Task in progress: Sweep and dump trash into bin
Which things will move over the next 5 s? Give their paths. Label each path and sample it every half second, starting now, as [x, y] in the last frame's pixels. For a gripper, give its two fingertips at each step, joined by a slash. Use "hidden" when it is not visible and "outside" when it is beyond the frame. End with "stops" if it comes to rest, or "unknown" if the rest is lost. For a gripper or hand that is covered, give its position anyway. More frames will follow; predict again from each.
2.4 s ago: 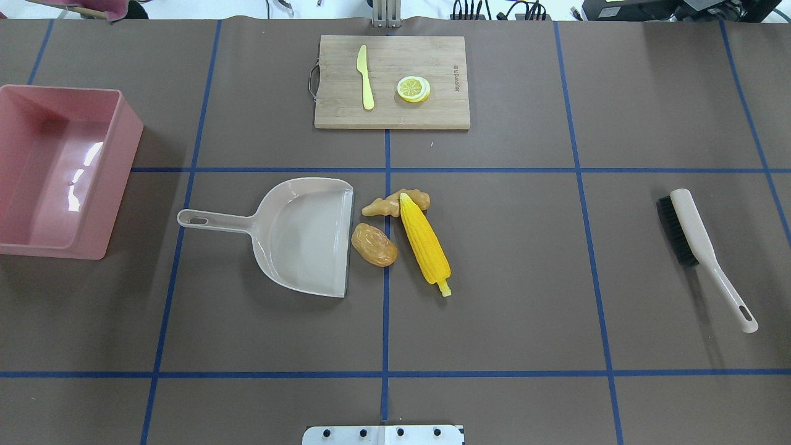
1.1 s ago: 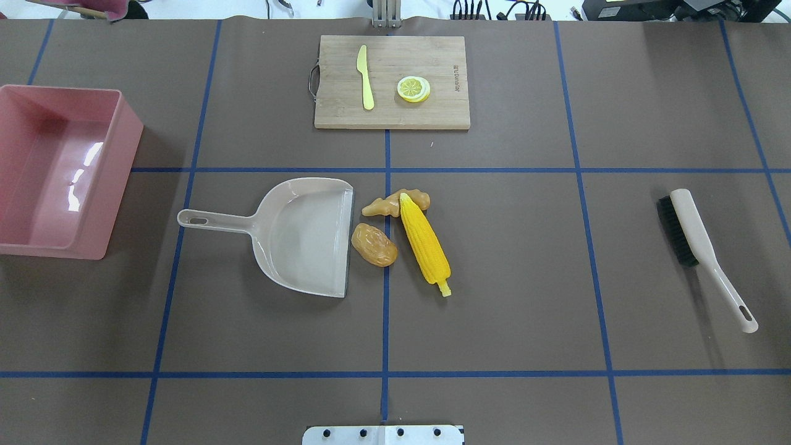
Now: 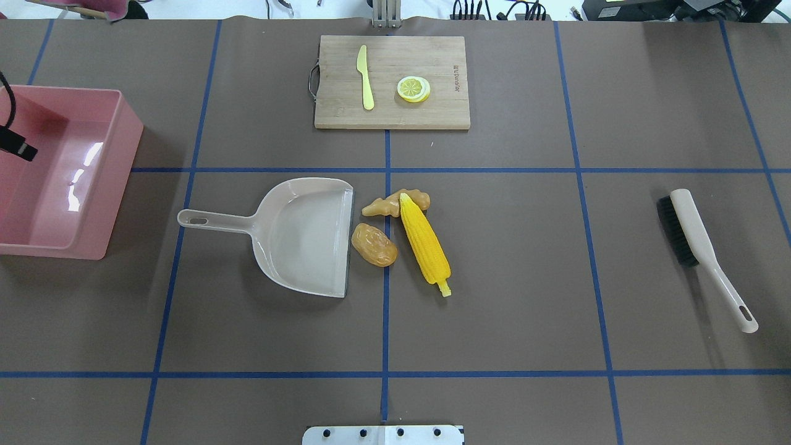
hand brush with black bristles: [701, 251] [701, 251] [701, 251] [701, 251] [701, 251] [701, 251] [701, 251] [697, 252] [704, 240] [695, 217] [640, 190]
robot's left gripper: outside/[21, 151] [85, 157]/[121, 186] [133, 162]/[160, 199] [156, 162]/[172, 205] [175, 165]/[183, 211] [206, 181]/[209, 228] [206, 175]/[203, 222] [208, 183]/[204, 230] [213, 195]/[208, 240] [216, 201]/[211, 246] [217, 205]/[212, 249]
robot's right gripper: outside [780, 241]/outside [739, 270]/[786, 260] [711, 283]/[755, 273] [695, 296]/[738, 286] [697, 303]/[728, 296] [702, 301]/[729, 295] [707, 299]/[727, 294] [717, 283]/[730, 281] [693, 257]/[705, 254] [618, 227]/[632, 224]

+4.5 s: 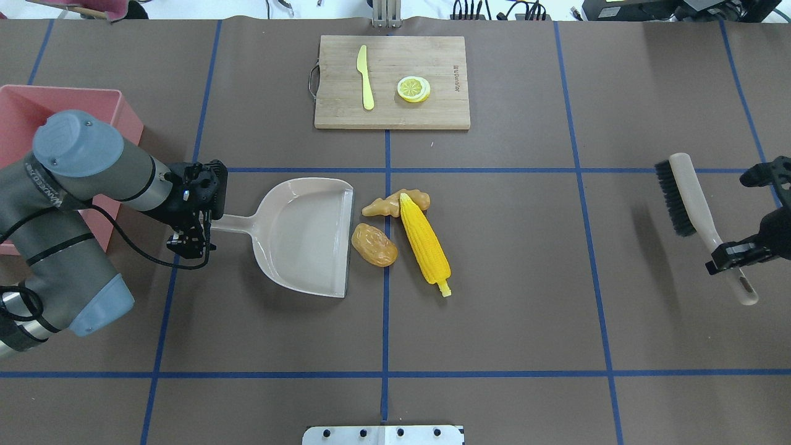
hand brush with black bristles: [700, 219] [645, 192] [581, 182] [538, 211] [502, 242] [481, 261] [453, 253] [429, 252] [408, 253] [389, 252] [373, 251]
yellow corn cob: [425, 244] [425, 244] [425, 244] [425, 244] [425, 244] [425, 244] [420, 245] [405, 248] [386, 252] [370, 255] [353, 254]
brown potato: [373, 245] [373, 245] [373, 245] [373, 245] [373, 245] [373, 245] [373, 245] [365, 248] [355, 252] [344, 255] [328, 258]
ginger root: [395, 204] [395, 204] [395, 204] [395, 204] [395, 204] [395, 204] [395, 204] [383, 204] [366, 203] [351, 202] [336, 200]
robot's right gripper: [698, 260]/[710, 258] [624, 227]/[637, 225] [560, 242]/[575, 240] [508, 273]/[523, 273] [488, 304]/[503, 303] [469, 304]/[483, 303] [442, 295]/[456, 294] [418, 291]/[431, 290] [402, 299]/[416, 299] [383, 296]/[397, 296] [363, 294]/[377, 295]

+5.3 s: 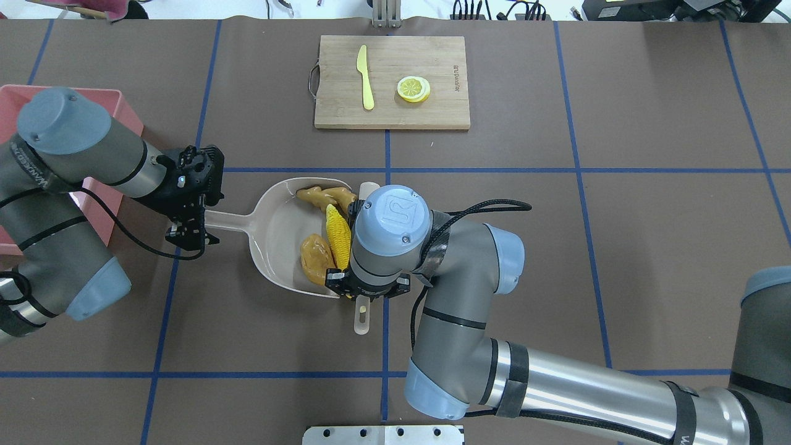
beige dustpan: [284, 235] [284, 234] [284, 234] [284, 234] [284, 234] [284, 233] [285, 230] [284, 223] [283, 218] stops
hand brush with black bristles: [363, 251] [342, 254] [336, 248] [332, 240] [370, 242] [421, 248] [466, 260] [495, 264] [512, 260] [528, 258] [543, 256]
yellow corn cob: [342, 252] [323, 256] [319, 256] [316, 256] [315, 257] [315, 258] [317, 253] [320, 244] [319, 240] stops
brown potato: [318, 260] [294, 264] [288, 263] [284, 262] [283, 261] [283, 261] [283, 257] [285, 250] [285, 246] stops
ginger root: [328, 199] [309, 208] [307, 209] [306, 209] [306, 208] [308, 208] [309, 204] [307, 196] [305, 192] stops
robot's left gripper: [219, 199]/[214, 238] [217, 199]/[213, 236] [214, 199]/[210, 236] [213, 198]/[209, 234] [211, 199]/[208, 231] [211, 205]/[209, 223] [210, 208]/[209, 217] stops
robot's right gripper: [349, 295]/[363, 296] [326, 297]/[340, 299] [304, 291]/[318, 294] [300, 283]/[314, 287] [335, 274]/[350, 279] [402, 297]/[418, 299] [464, 310]/[479, 309] [490, 316]/[505, 315] [499, 318]/[515, 317] [533, 308]/[548, 306] [552, 304]/[567, 302]

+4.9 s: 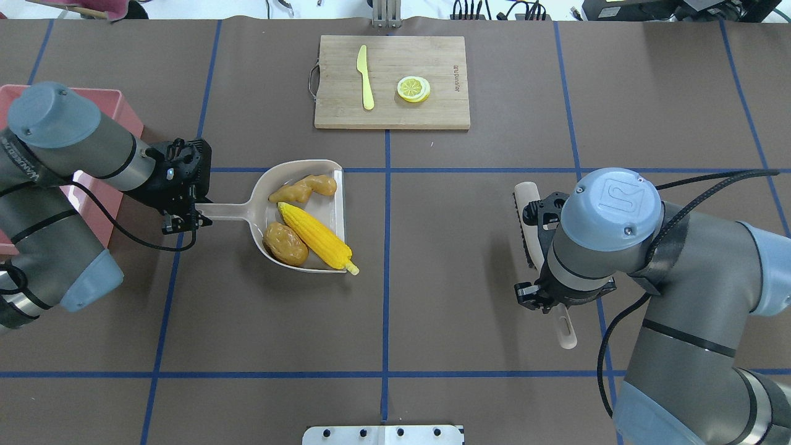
beige dustpan: [282, 215] [285, 213] [294, 205] [302, 194] [281, 154] [210, 115] [110, 110] [47, 118] [19, 140] [0, 153] hidden
hand brush with black bristles: [540, 257] [560, 253] [617, 245] [646, 235] [651, 233] [643, 232] [632, 232] stops
yellow corn cob: [318, 237] [322, 233] [331, 226] [341, 215] [324, 174] [259, 134] [165, 128] [95, 138] [46, 162] [23, 174] [40, 167]
brown potato: [285, 244] [290, 240] [300, 233] [310, 223] [293, 184] [228, 146] [134, 142] [67, 153] [26, 180] [0, 198] hidden
ginger root: [304, 189] [307, 185] [314, 178] [321, 167] [299, 128] [229, 91] [133, 88] [66, 97] [26, 116] [21, 133] [63, 141]
robot's left gripper: [208, 212]/[208, 213] [214, 209]/[214, 210] [221, 205]/[221, 206] [229, 201]/[229, 202] [219, 169]/[220, 170] [134, 121]/[135, 123] [18, 111]/[18, 113] outside outside outside outside
robot's right gripper: [548, 306]/[564, 303] [567, 301]/[583, 298] [627, 298]/[644, 294] [656, 285]/[671, 283] [658, 282]/[673, 281] [645, 278]/[659, 277] [634, 278]/[647, 277] [631, 279]/[645, 278] [620, 274]/[660, 271] [637, 215]/[686, 215] [719, 149]/[772, 145]

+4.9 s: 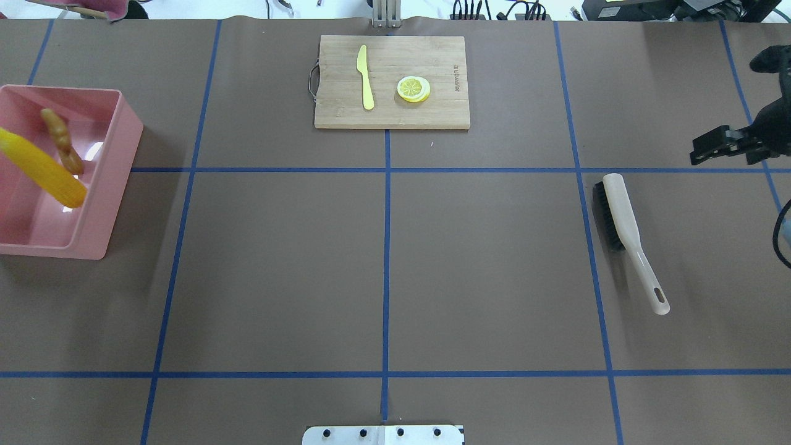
beige dustpan: hidden hidden hidden [42, 148] [154, 191] [241, 223] [280, 224] [313, 233] [316, 237] stops
yellow corn cob: [40, 167] hidden hidden hidden [69, 147] [69, 147] [69, 147] [69, 147] hidden hidden hidden
robot's left gripper: outside outside outside outside [82, 157]/[82, 158] [163, 190]/[162, 191] [206, 194]/[206, 195] [241, 212]/[241, 214] [245, 220]/[245, 221] [247, 218]/[246, 222] [245, 193]/[237, 237]
robot's right gripper: [692, 161]/[744, 160] outside outside outside outside outside outside outside outside outside outside

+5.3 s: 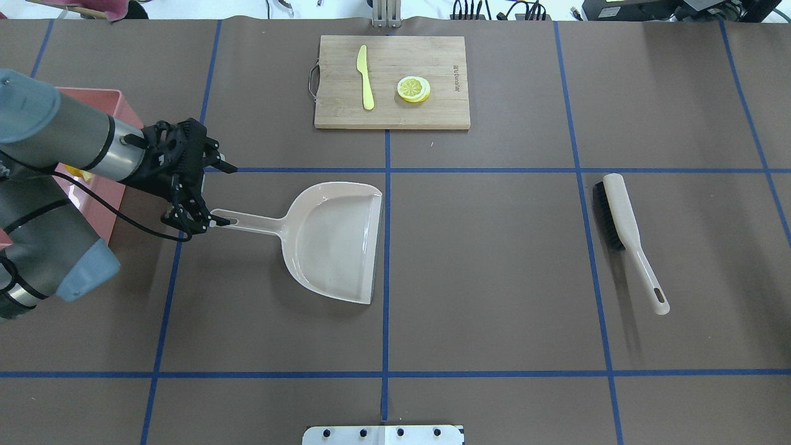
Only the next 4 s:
robot's left gripper: [236, 176]/[229, 224] [134, 97]/[143, 144] outside outside outside outside outside stops

